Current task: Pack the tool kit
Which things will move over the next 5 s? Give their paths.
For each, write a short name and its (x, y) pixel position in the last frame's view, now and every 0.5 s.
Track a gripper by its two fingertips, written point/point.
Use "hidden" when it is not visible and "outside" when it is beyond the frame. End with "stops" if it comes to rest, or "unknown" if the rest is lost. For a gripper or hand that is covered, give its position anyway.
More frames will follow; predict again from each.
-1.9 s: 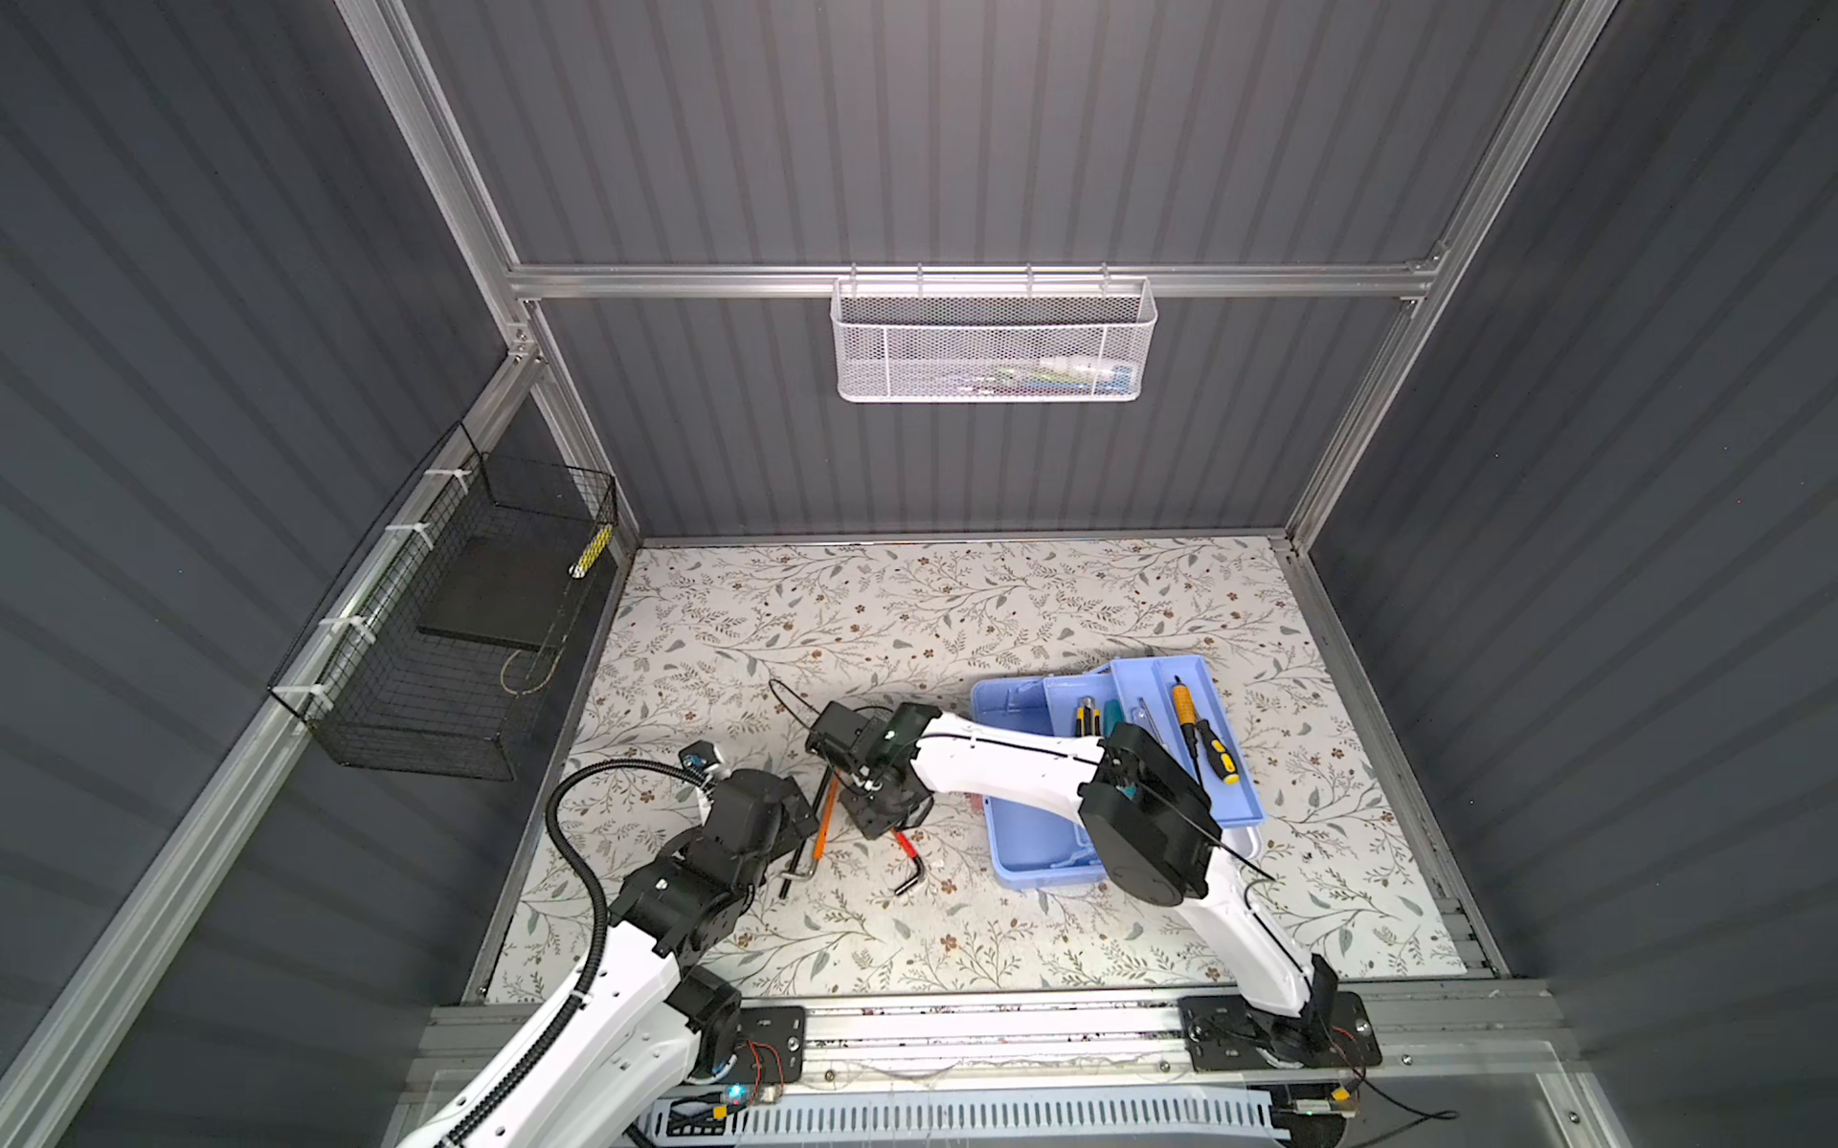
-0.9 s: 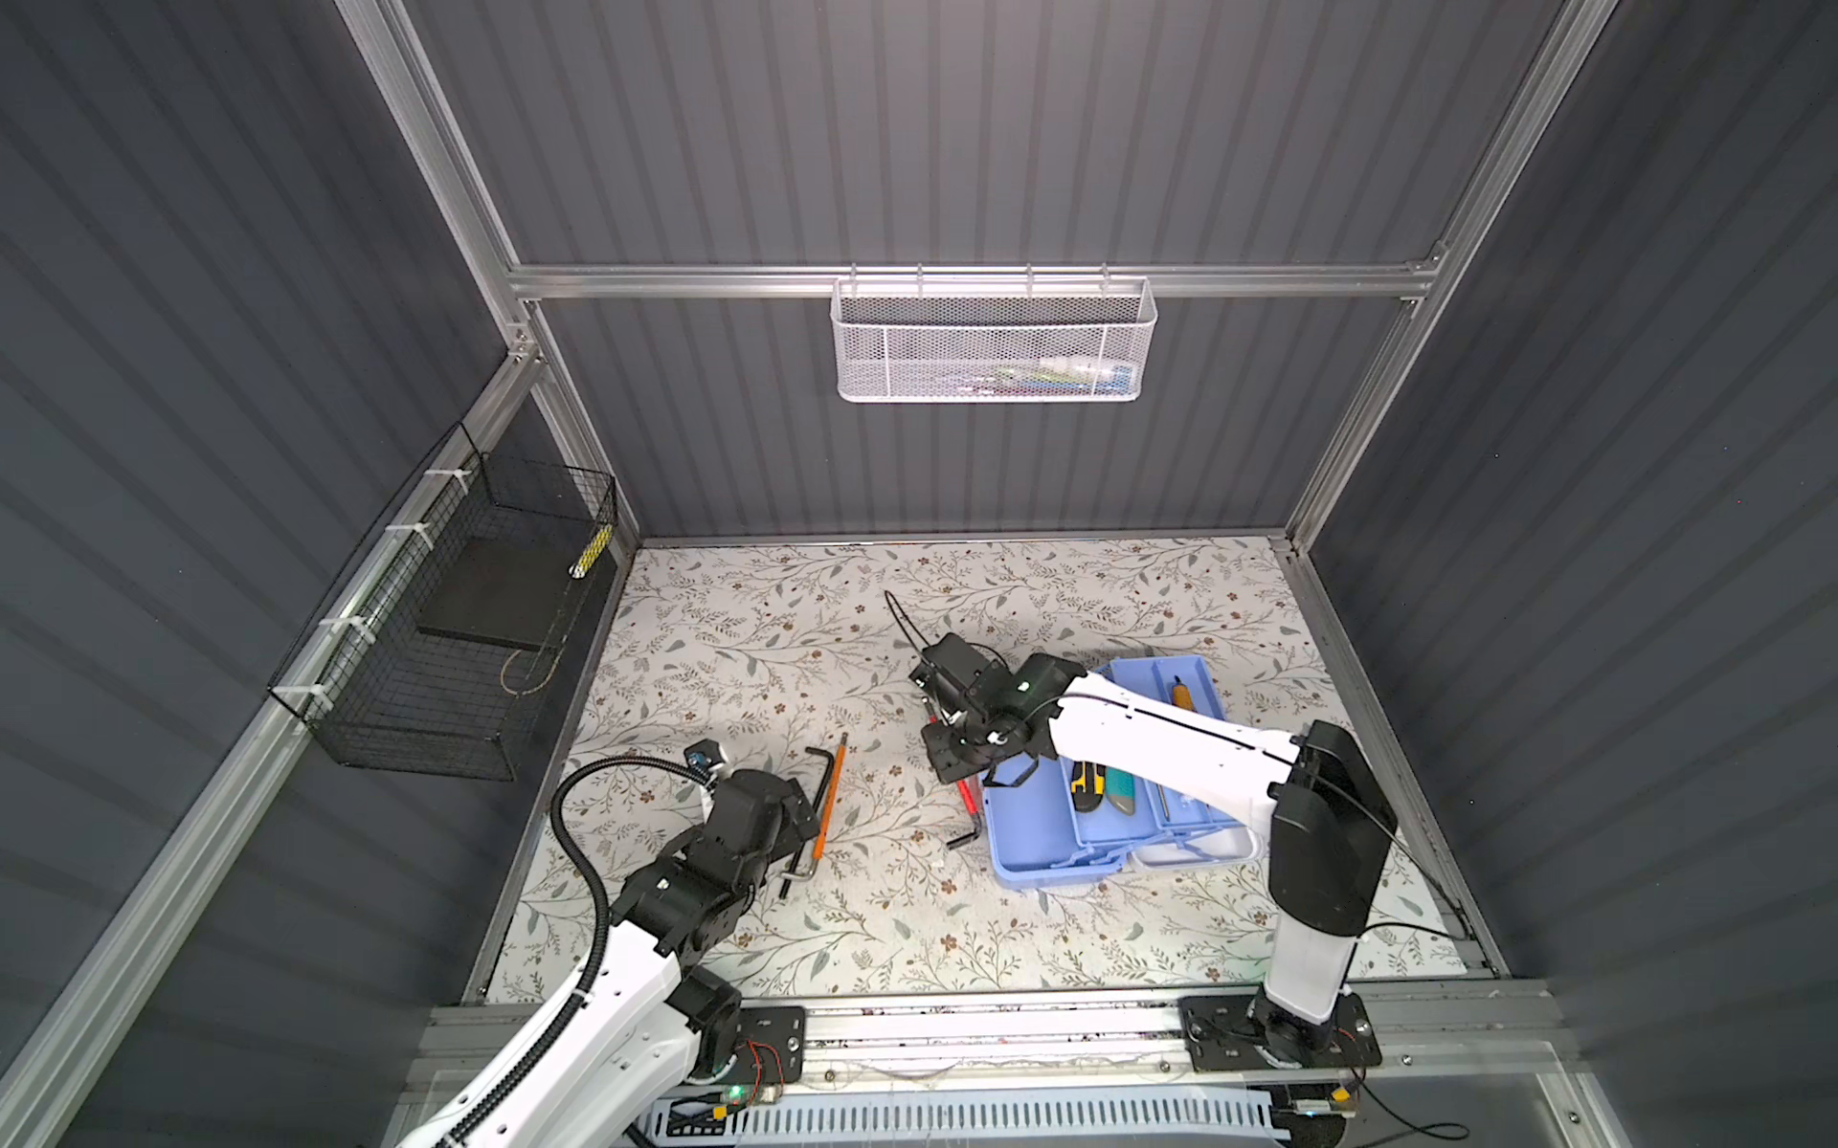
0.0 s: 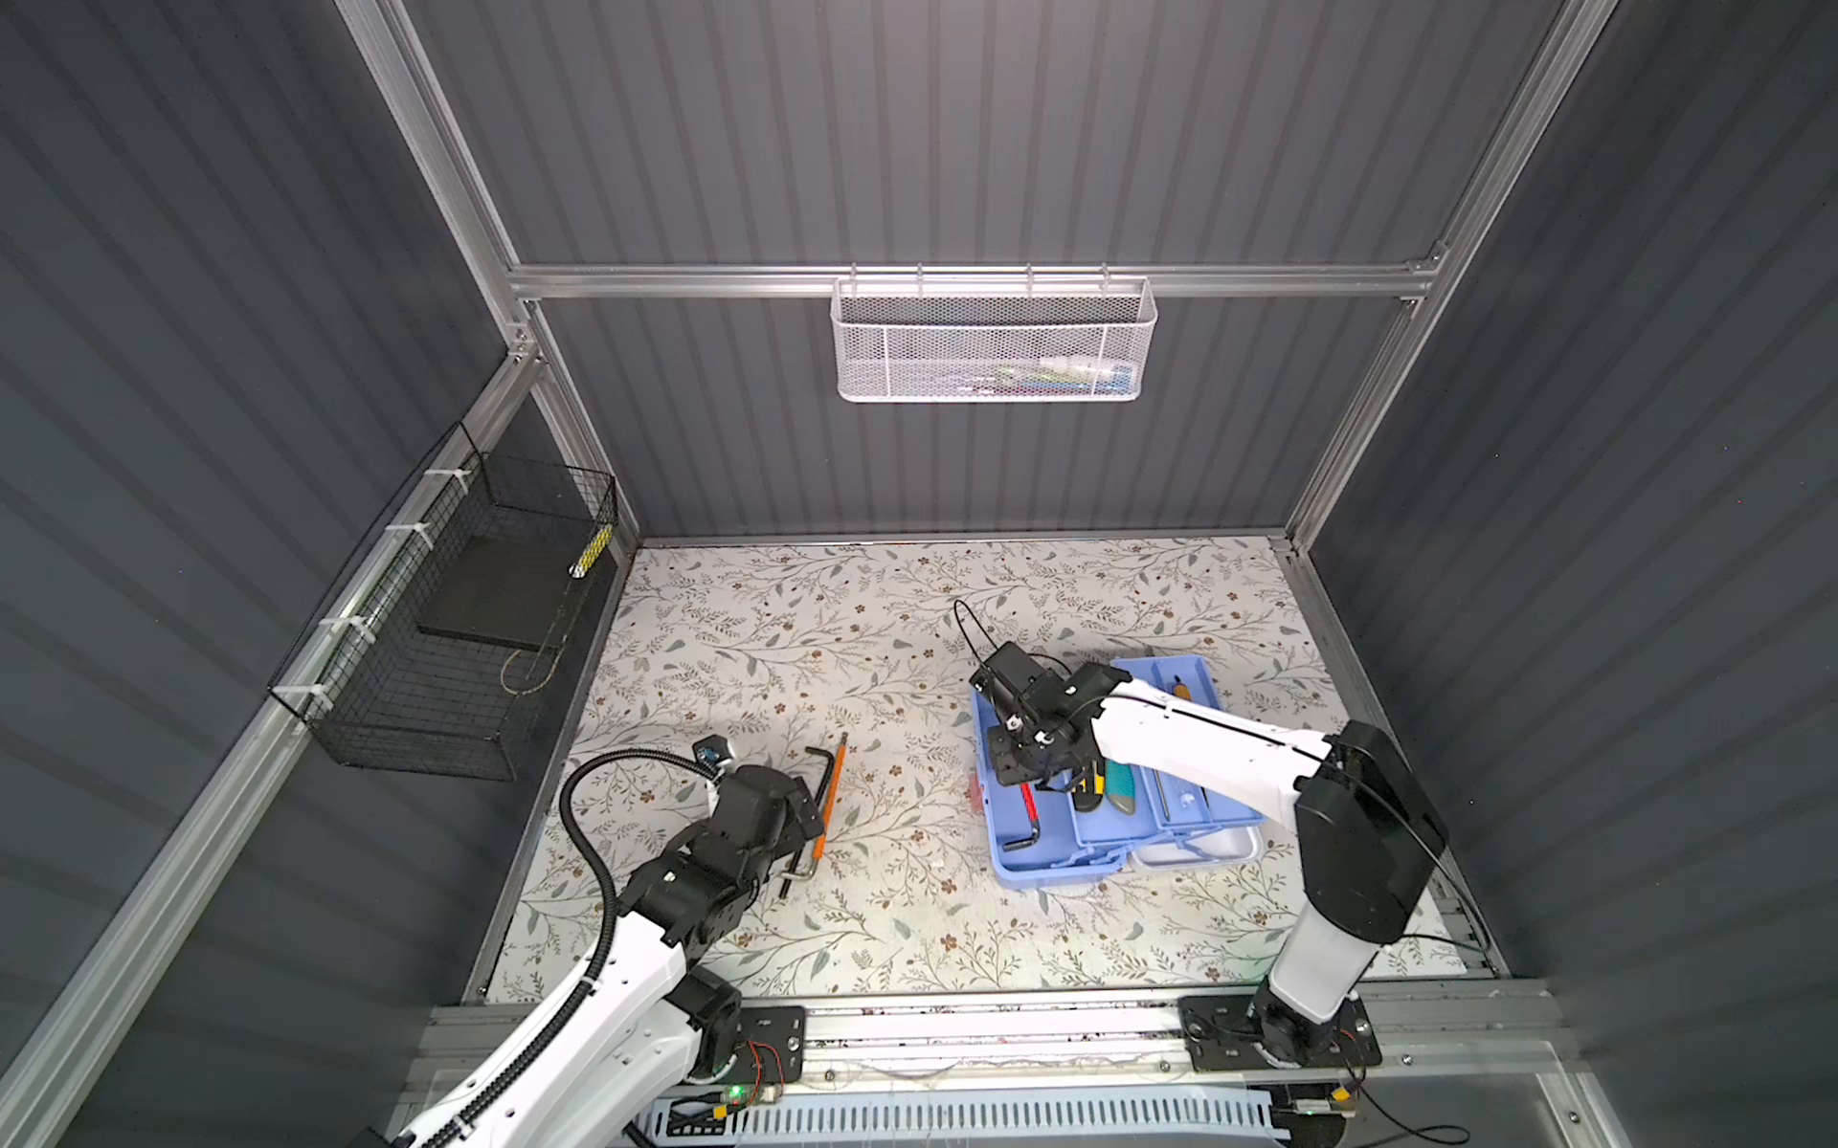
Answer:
orange hex key: (827, 806) (827, 806) (827, 806) (827, 806) (827, 806) (827, 806) (827, 806) (849, 808) (867, 806) (885, 801) (902, 755)
robot's left gripper: (731, 821)/(802, 790) (731, 821)/(802, 790) (732, 821)/(804, 791) (730, 811)/(803, 782) (735, 745)/(814, 722) (704, 763)/(787, 741) (702, 773)/(785, 751) stops
robot's right gripper: (1013, 762)/(1020, 760) (1010, 777)/(1016, 775) (999, 774)/(1014, 770) (989, 733)/(1015, 727) (883, 758)/(916, 743) (812, 807)/(843, 788) (810, 820)/(841, 798) (828, 819)/(856, 797) (859, 819)/(875, 804) (875, 802)/(881, 798) (899, 756)/(906, 753)

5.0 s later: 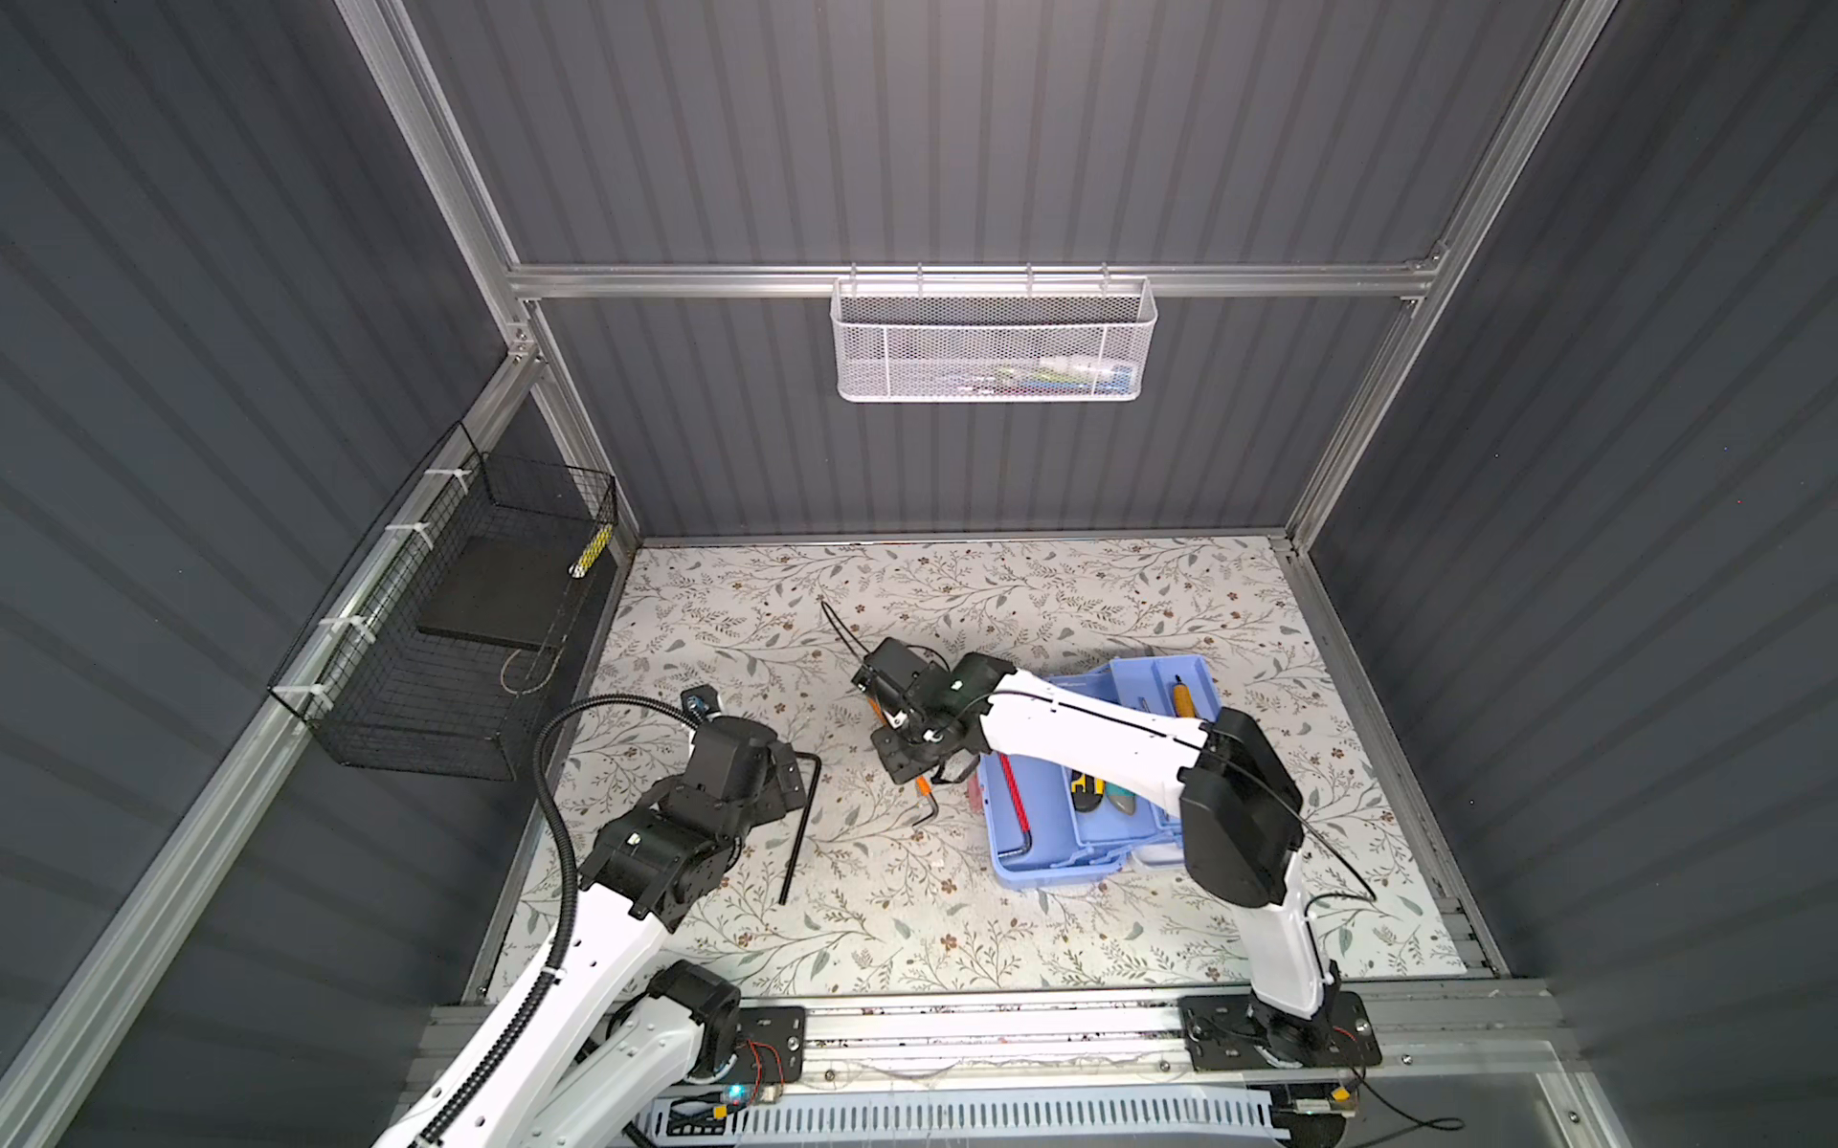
orange hex key: (902, 755) (983, 762) (1022, 772) (1032, 788) stops
black hex key: (801, 824) (801, 824) (801, 824) (801, 824) (801, 824) (801, 824) (801, 824) (801, 824) (801, 824) (821, 821) (841, 819)
robot's right gripper: (899, 756)/(906, 753) (982, 745)/(990, 742) (1018, 757)/(1025, 755) (1027, 777)/(1033, 774) (1026, 782)/(1033, 779) (1017, 778)/(1032, 771) (976, 730)/(1000, 722) (829, 770)/(857, 756) (787, 801)/(819, 779) (804, 809)/(830, 787) (821, 805)/(830, 797)

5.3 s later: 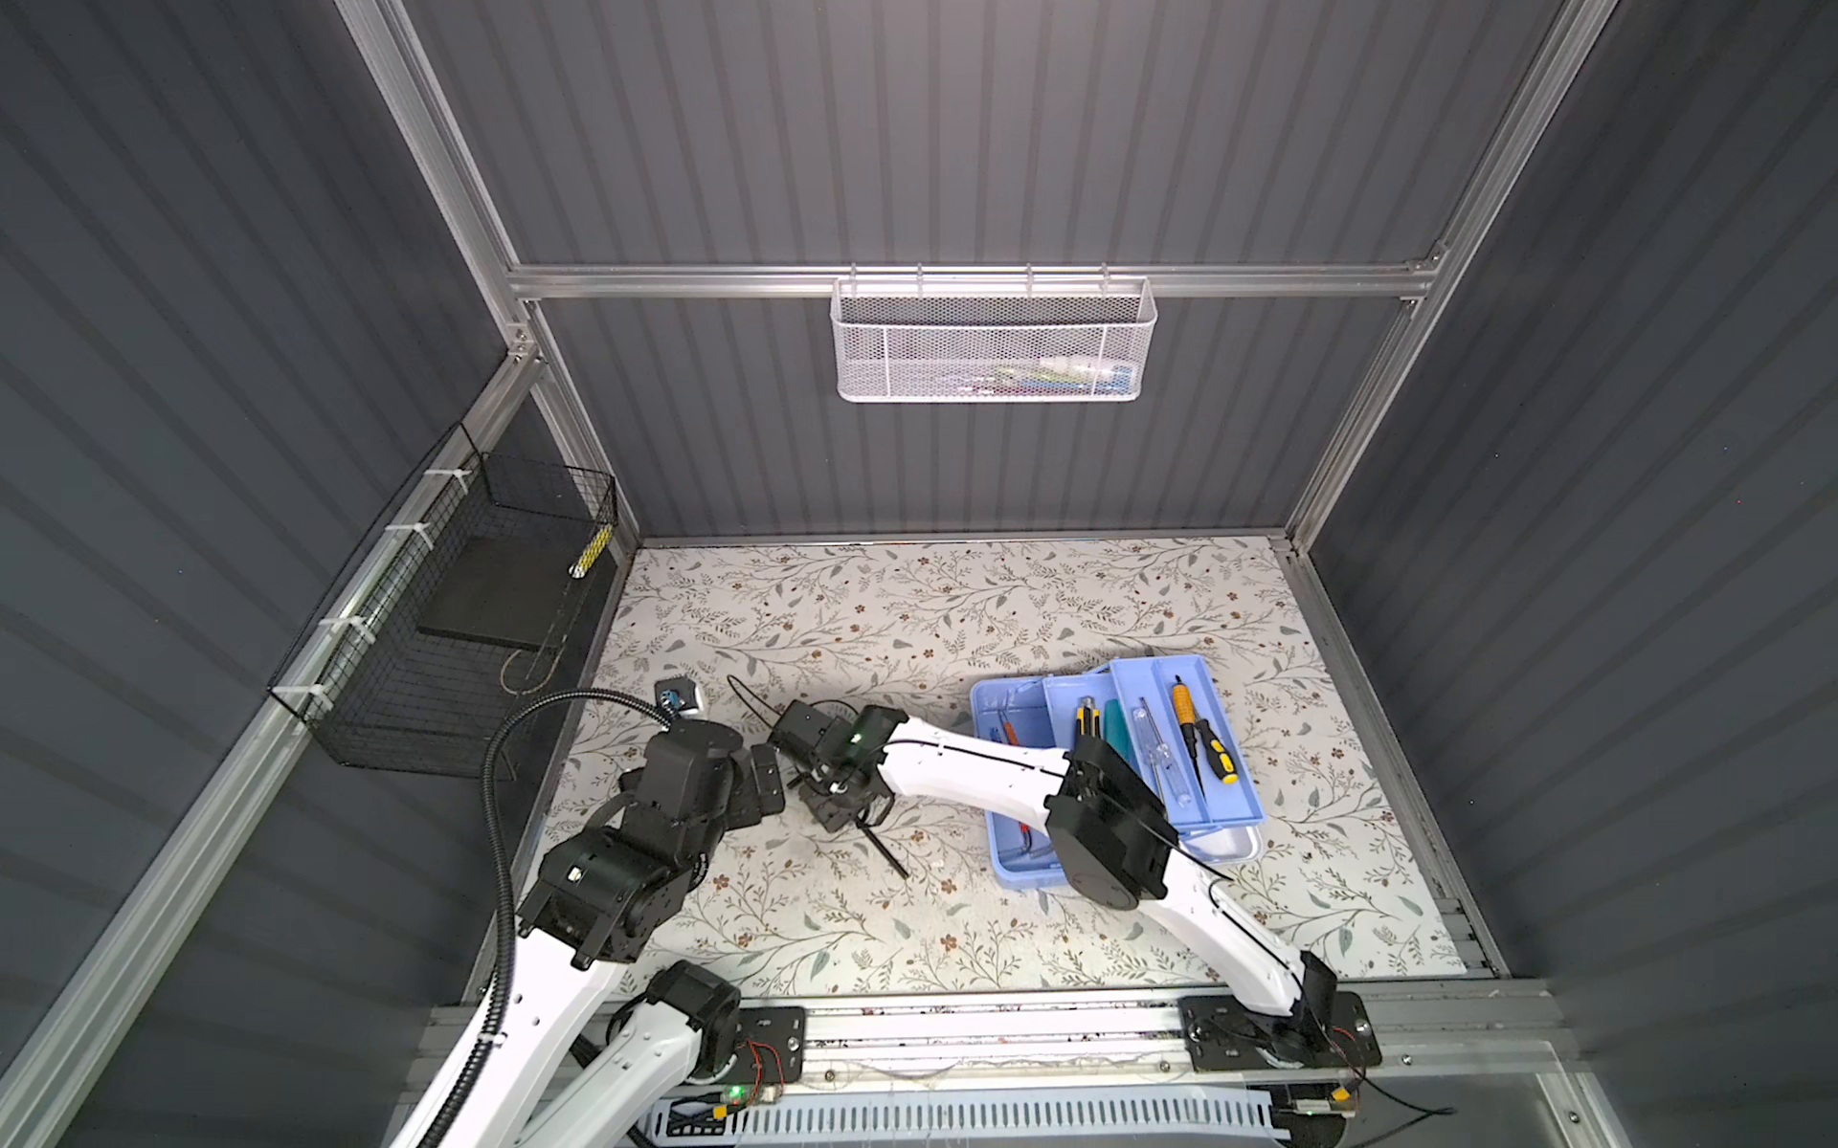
black hex key: (853, 818) (884, 791) (970, 748) (1015, 742) (1029, 758) (1037, 768) stops
robot's left gripper: (675, 770)/(764, 753) (676, 770)/(764, 753) (699, 760)/(783, 742) (731, 759)/(810, 744) (732, 759)/(811, 744) (743, 763)/(820, 751) (750, 761)/(827, 749) (751, 764)/(828, 752) (760, 777)/(835, 766) (765, 775)/(839, 765) (813, 764)/(882, 757)
robot's right gripper: (834, 802)/(839, 799) (870, 787)/(874, 784) (941, 717)/(947, 715) (1016, 722)/(1022, 721) (1024, 727)/(1029, 726) (1025, 727)/(1030, 726) (1034, 733)/(1040, 732) (1031, 745)/(1037, 744) (1033, 744)/(1038, 742) (1021, 740)/(1038, 735) (1022, 705)/(1046, 701)

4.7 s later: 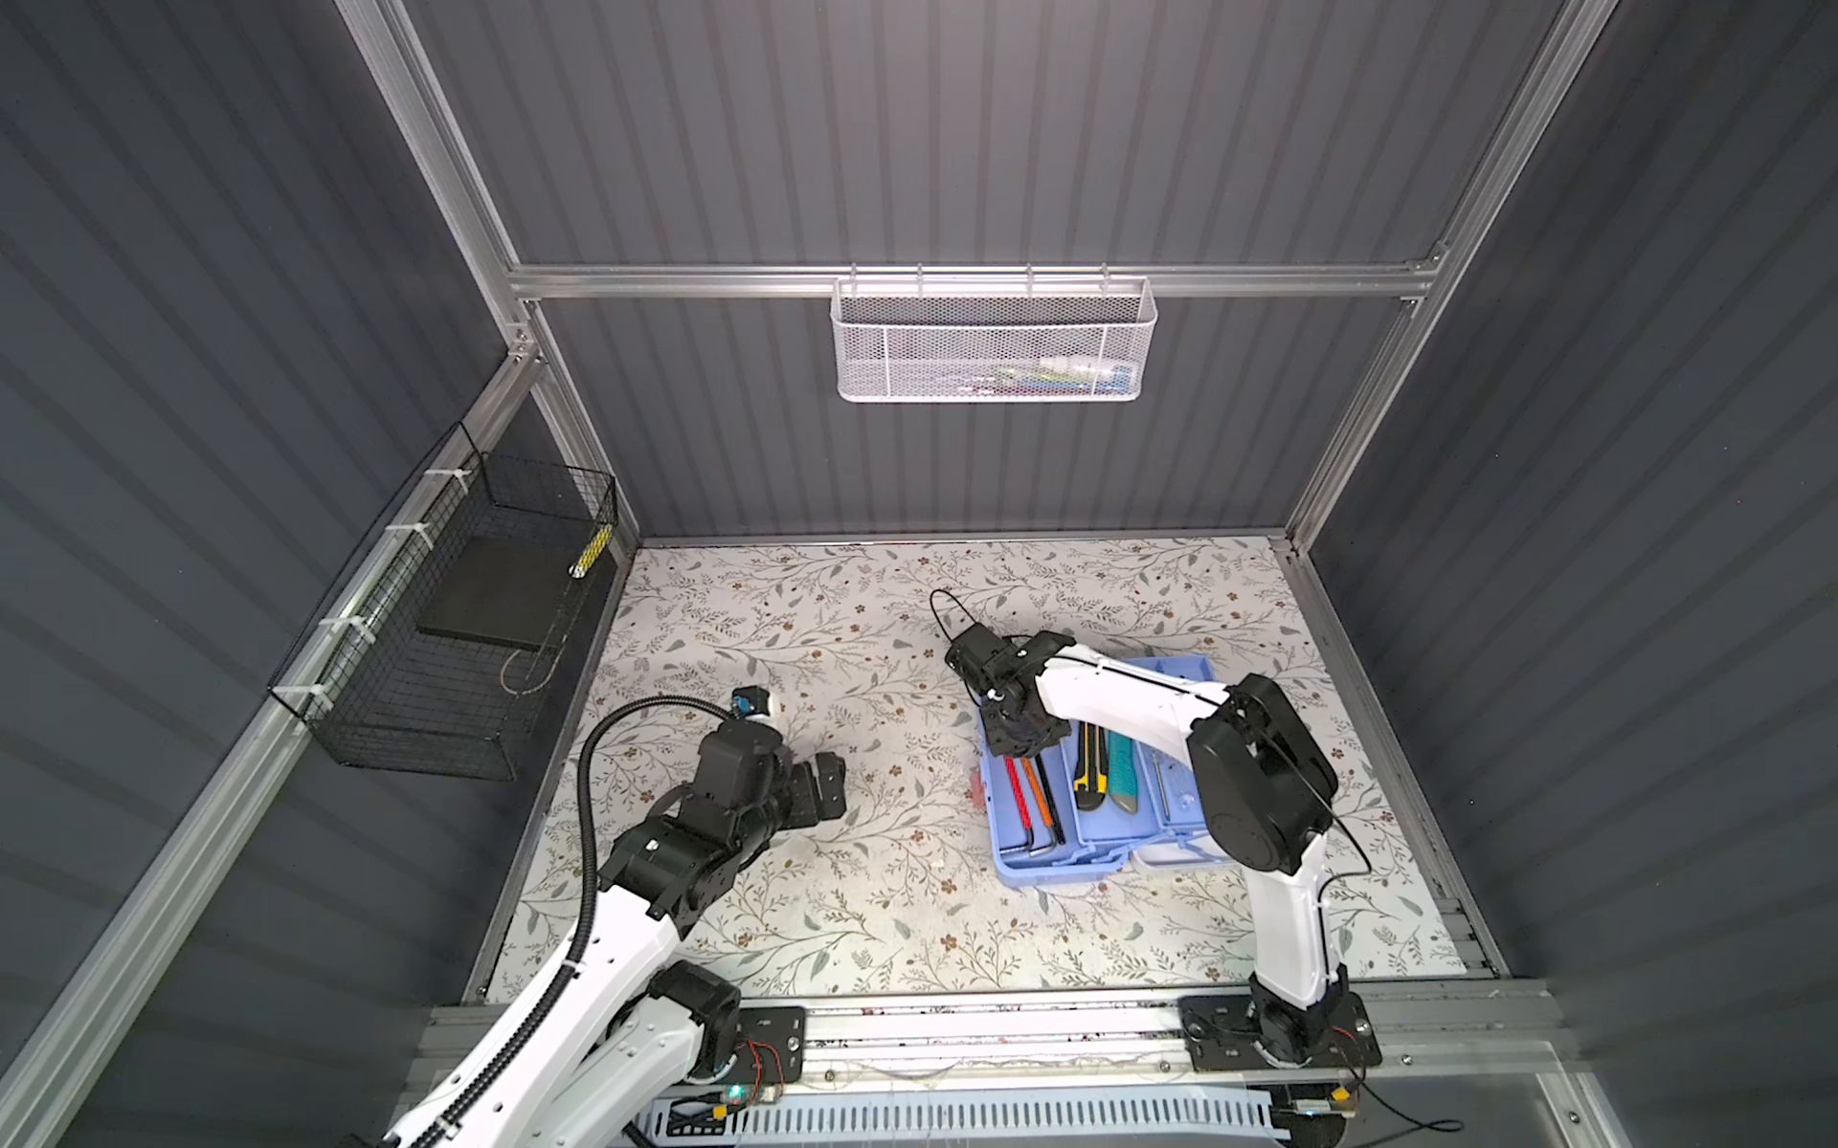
red hex key: (1017, 792) (1017, 792) (1017, 792) (1014, 789) (969, 796) (956, 798) stops
orange hex key: (1034, 789) (1034, 789) (1034, 789) (1031, 789) (984, 794) stops
black hex key: (1037, 772) (1037, 772) (1037, 772) (1034, 772) (989, 776) stops
blue toolbox with white lid: (1108, 772) (1108, 772) (1108, 772) (1106, 772) (1059, 774) stops
robot's left gripper: (768, 775)/(842, 765) (852, 764)/(919, 761) (937, 748)/(1002, 754) (919, 745)/(986, 751) (836, 746)/(908, 748) (834, 752)/(869, 750) (884, 757)/(886, 757) (910, 765)/(911, 765) stops
robot's right gripper: (1018, 739)/(1036, 733) (1049, 707)/(1074, 704) (1146, 726)/(1174, 728) (1173, 726)/(1203, 733) (1187, 716)/(1218, 732) (1192, 735)/(1211, 750) (1173, 764)/(1174, 766) (1156, 759)/(1157, 761) (1150, 759)/(1152, 761) (1145, 744)/(1147, 745) (1177, 742)/(1179, 744)

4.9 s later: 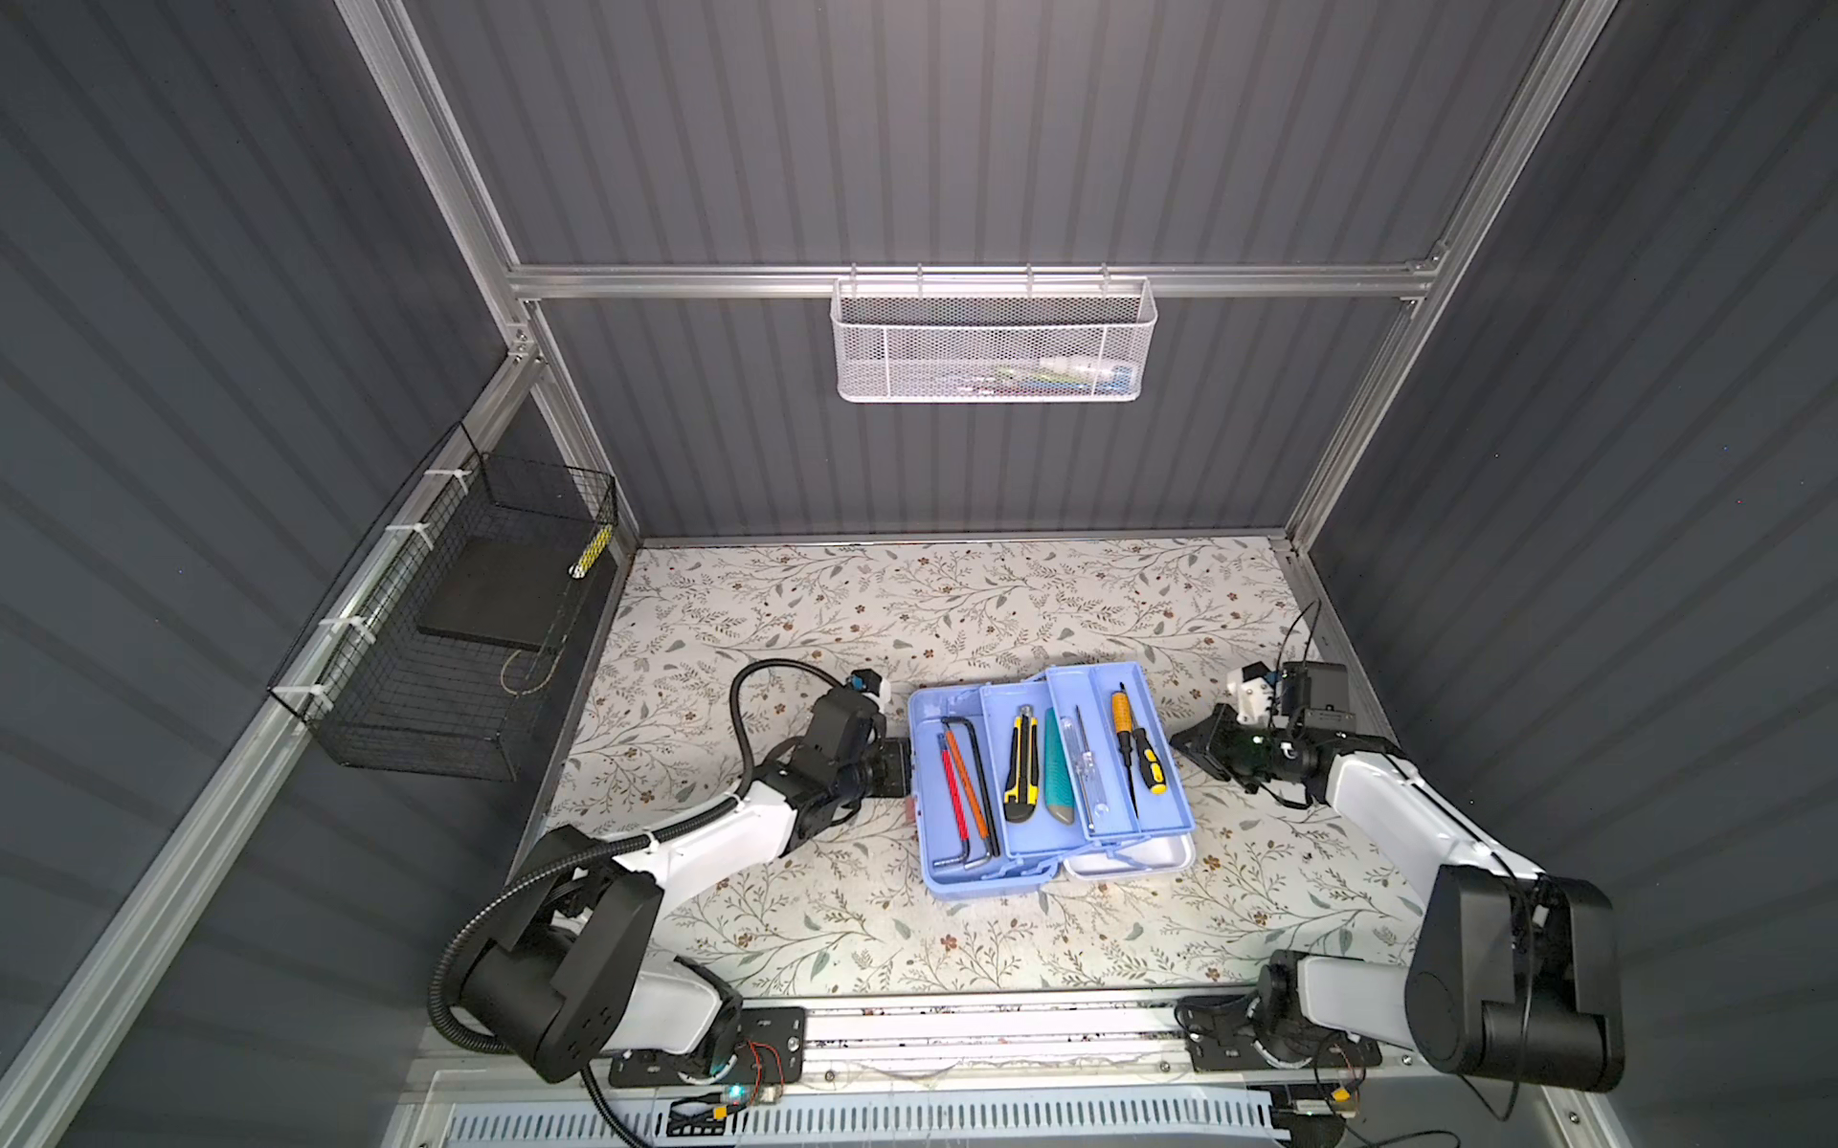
blue toolbox with white lid: (1045, 778) (1045, 778) (1041, 778) (1040, 778) (1036, 776) (1031, 774) (1021, 773) (1004, 774) (982, 785) stops
robot's left gripper: (910, 756)/(912, 756) (908, 761)/(909, 761) (911, 767)/(912, 767) (909, 768)/(911, 768) (909, 769)/(910, 769) (909, 768)/(910, 768) (907, 770)/(908, 770) (901, 788)/(902, 789) (893, 792)/(894, 792) (876, 791)/(878, 791) (874, 757)/(913, 764)
robot's right gripper: (1171, 741)/(1174, 743) (1162, 768)/(1166, 772) (1149, 758)/(1151, 761) (1153, 743)/(1155, 745) (1149, 733)/(1152, 736) (1119, 716)/(1124, 718) (1068, 716)/(1073, 718) (1004, 723)/(1012, 725) (962, 720)/(972, 721) (943, 722)/(957, 722) (1017, 758)/(1057, 753)

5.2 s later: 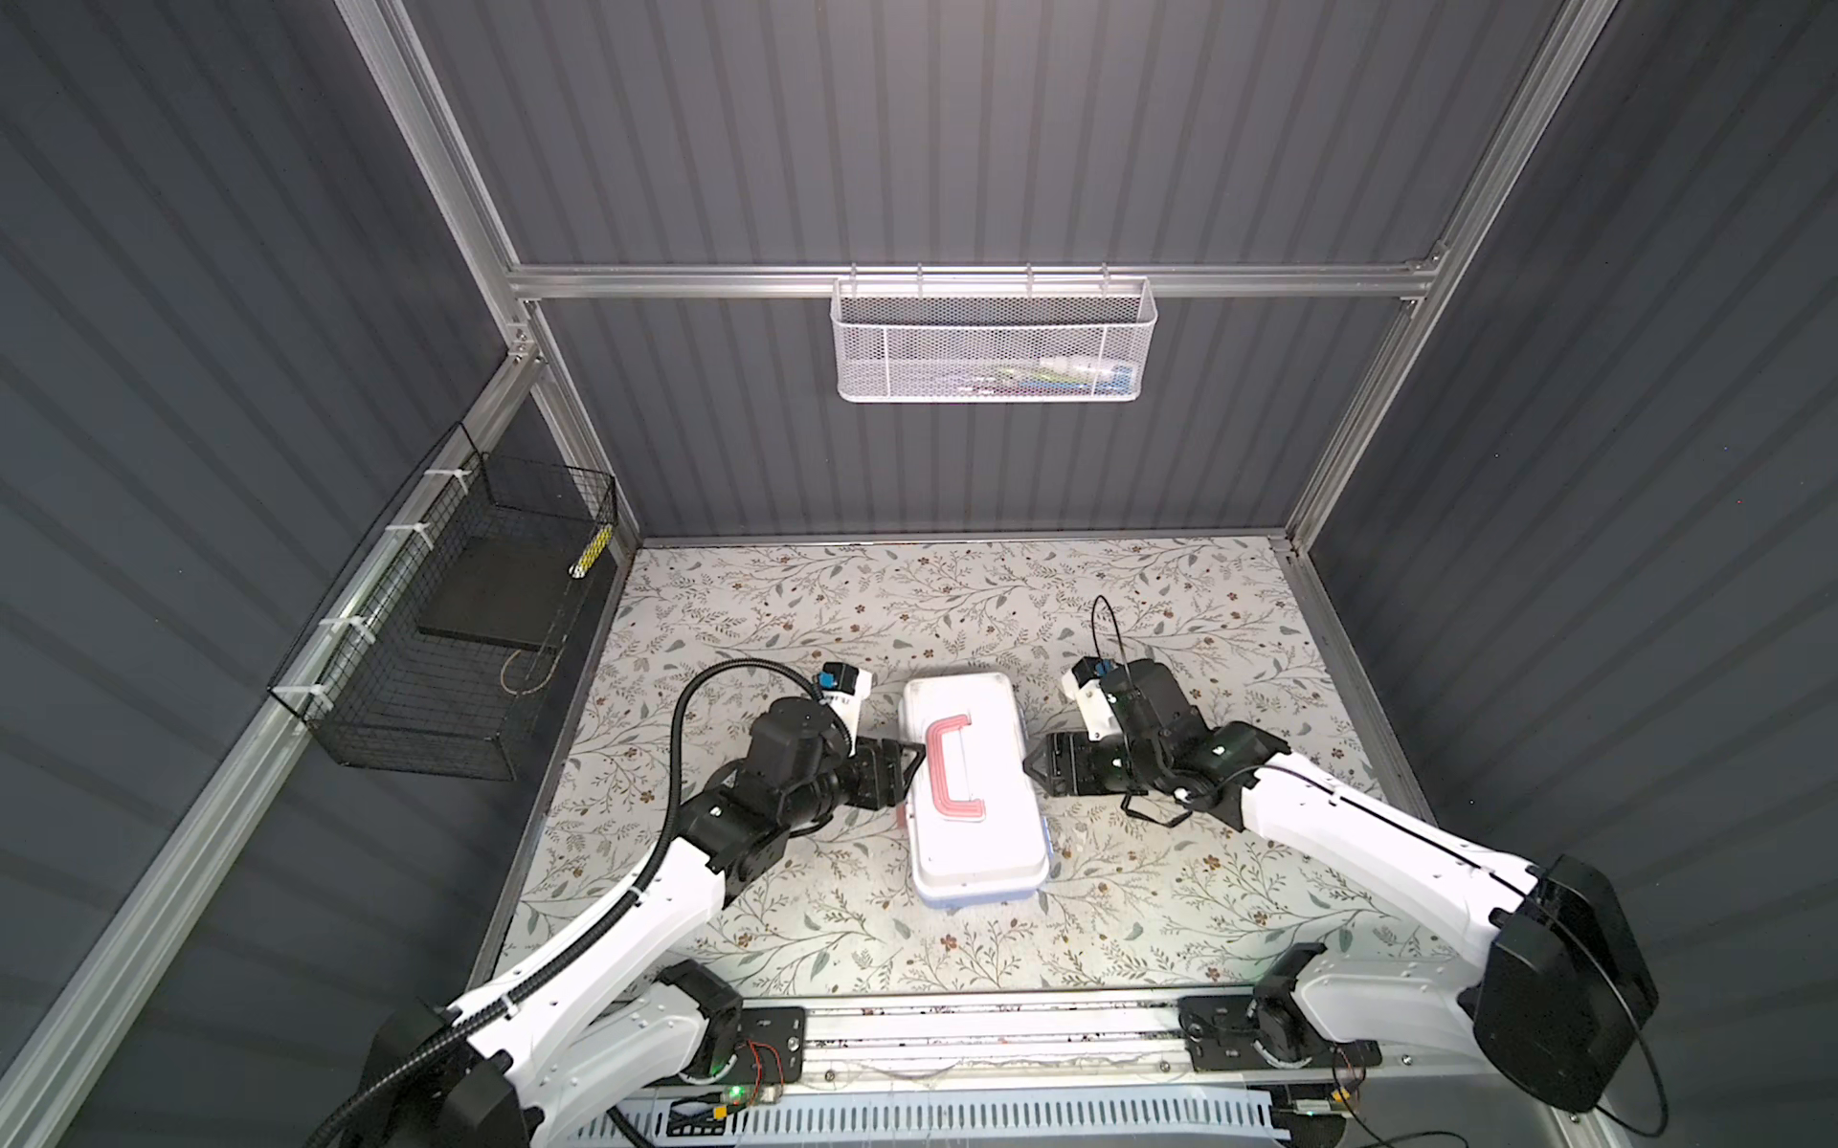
robot's left gripper: (879, 745)/(924, 752) (890, 760)/(932, 763) (913, 768)/(949, 773) (915, 769)/(953, 771) (930, 786)/(972, 791) (939, 805)/(969, 811) (937, 805)/(990, 818) (840, 839)/(911, 855) (878, 830)/(944, 854) (884, 826)/(948, 855) (867, 804)/(934, 830)
robot's right gripper: (1025, 766)/(1068, 764) (1002, 758)/(1041, 758) (983, 746)/(1020, 747) (978, 731)/(1014, 735) (986, 720)/(1022, 723) (996, 720)/(1026, 721) (1004, 721)/(1035, 722) stops

